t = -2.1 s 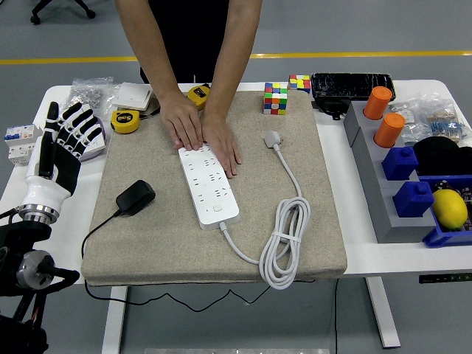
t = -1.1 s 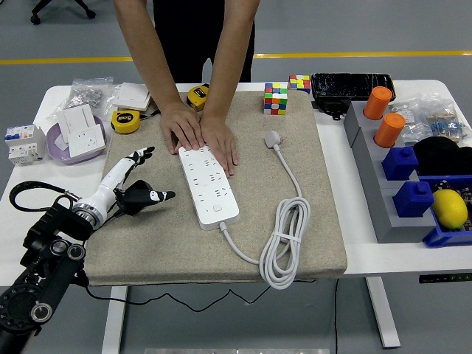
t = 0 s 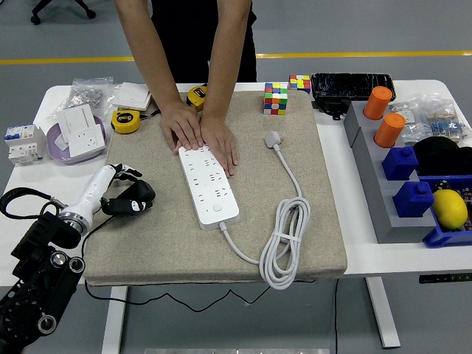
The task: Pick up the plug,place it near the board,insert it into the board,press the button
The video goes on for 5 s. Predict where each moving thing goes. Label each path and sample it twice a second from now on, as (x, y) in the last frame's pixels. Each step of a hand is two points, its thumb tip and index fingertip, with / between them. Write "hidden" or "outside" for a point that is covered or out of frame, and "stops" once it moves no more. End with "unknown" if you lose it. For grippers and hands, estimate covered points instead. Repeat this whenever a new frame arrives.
black power adapter plug: (136, 198) (136, 198) (161, 187) (180, 181) (180, 181) stops
white and black robot hand: (151, 204)/(142, 176) (150, 205)/(141, 184) (173, 196)/(166, 173) (191, 191)/(185, 166) (190, 191)/(185, 166) (189, 194)/(185, 167) (190, 195)/(185, 169) (193, 194)/(187, 164) (194, 174)/(185, 137) (171, 131)/(159, 115) (188, 178)/(174, 160)

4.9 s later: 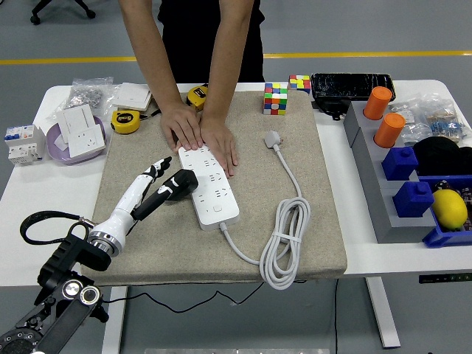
white and black robot hand: (184, 176)/(171, 158) (204, 188)/(187, 170) (221, 187)/(204, 163) (228, 188)/(207, 154) (225, 197)/(202, 162) (225, 204)/(202, 170) (235, 212)/(213, 177) (244, 201)/(223, 162) (242, 218)/(233, 179) (216, 230)/(227, 198) (207, 233)/(222, 204)

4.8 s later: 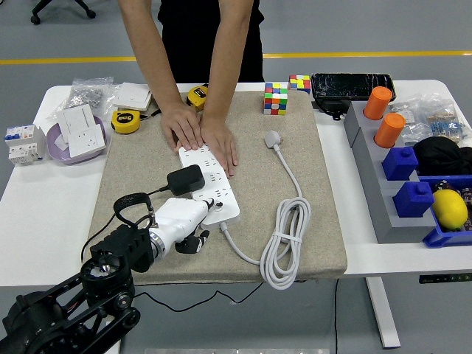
white and black robot hand: (207, 232)/(222, 204) (206, 235)/(221, 204) (204, 238)/(221, 206) (202, 239)/(221, 207) (214, 216)/(229, 187) (228, 193)/(216, 148) (213, 184)/(195, 145) (207, 214)/(212, 181) (206, 231)/(220, 202) (207, 235)/(220, 206) (206, 237)/(220, 209)

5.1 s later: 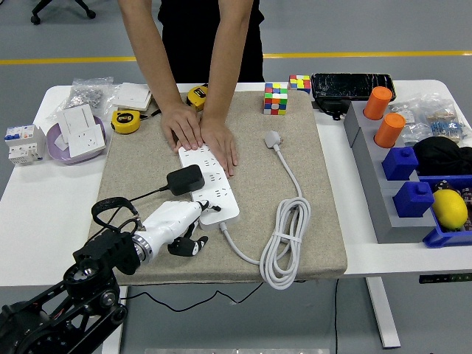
white and black robot hand: (206, 238)/(221, 209) (206, 237)/(221, 209) (209, 221)/(223, 191) (224, 158)/(224, 127) (219, 141)/(204, 108) (212, 173)/(202, 139) (208, 182)/(199, 150) (190, 145)/(167, 114) (112, 124)/(131, 130) (27, 115)/(75, 114) (27, 113)/(76, 111)
human hand on the left: (198, 128)/(201, 146) (198, 128)/(201, 146) (198, 128)/(201, 146) (198, 128)/(201, 146) (198, 128)/(201, 146) (197, 128)/(200, 145) (198, 67)/(191, 59) (198, 71)/(206, 77) (215, 152)/(217, 173) (196, 161)/(201, 186) (198, 160)/(203, 182)
human hand on the right: (175, 151)/(228, 177) (175, 151)/(228, 177) (175, 151)/(228, 177) (175, 151)/(228, 177) (175, 151)/(228, 177) (175, 151)/(228, 177) (176, 149)/(228, 177) (178, 144)/(228, 177) (179, 144)/(228, 177) (181, 142)/(217, 169) (182, 142)/(217, 169)

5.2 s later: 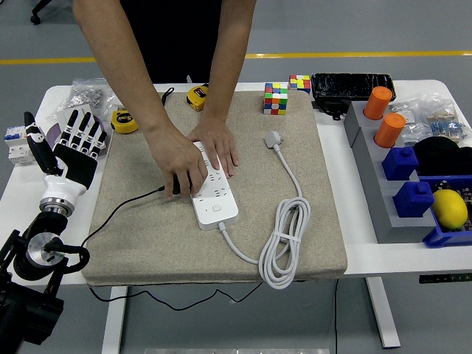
white and black robot hand: (27, 112)/(76, 111) (54, 112)/(86, 104) (114, 128)/(114, 102) (172, 155)/(151, 123) (201, 195)/(186, 157) (206, 193)/(188, 163) (195, 190)/(184, 167) (195, 187)/(184, 165) (187, 174)/(174, 154) (192, 180)/(182, 160) (207, 182)/(190, 144)
human hand on the left: (199, 159)/(204, 181) (195, 147)/(199, 169) (192, 122)/(196, 139) (195, 115)/(196, 134) (198, 122)/(196, 143) stops
human hand on the right: (183, 142)/(218, 169) (182, 143)/(217, 169) (179, 146)/(221, 172) (176, 150)/(228, 177) stops

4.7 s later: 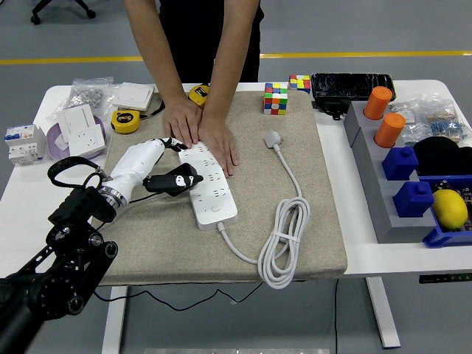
black power adapter plug: (180, 179) (180, 179) (181, 182) (175, 179) (162, 174) (146, 181) (142, 188) (144, 190) (144, 190) (147, 197) (147, 198)
white and black robot hand: (203, 178)/(187, 148) (210, 184)/(191, 141) (202, 194)/(195, 161) (195, 189)/(186, 163) (182, 180)/(172, 158) (167, 183)/(157, 163) (154, 154)/(143, 136) (110, 128)/(118, 100) (18, 145)/(40, 95) (0, 162)/(9, 102) (0, 157)/(20, 110)
human hand on the left: (198, 122)/(195, 143) (198, 122)/(195, 143) (198, 122)/(195, 143) (198, 122)/(195, 143) (198, 122)/(195, 143) (197, 123)/(192, 143) (198, 127)/(185, 152) (199, 130)/(178, 161) (164, 157)/(161, 188) (156, 170)/(160, 202) (184, 156)/(169, 184)
human hand on the right: (175, 150)/(227, 177) (175, 150)/(227, 177) (175, 150)/(227, 177) (174, 150)/(225, 177) (174, 150)/(223, 177) (173, 149)/(223, 177) (188, 141)/(222, 170) (204, 133)/(220, 160) (193, 136)/(217, 157) stops

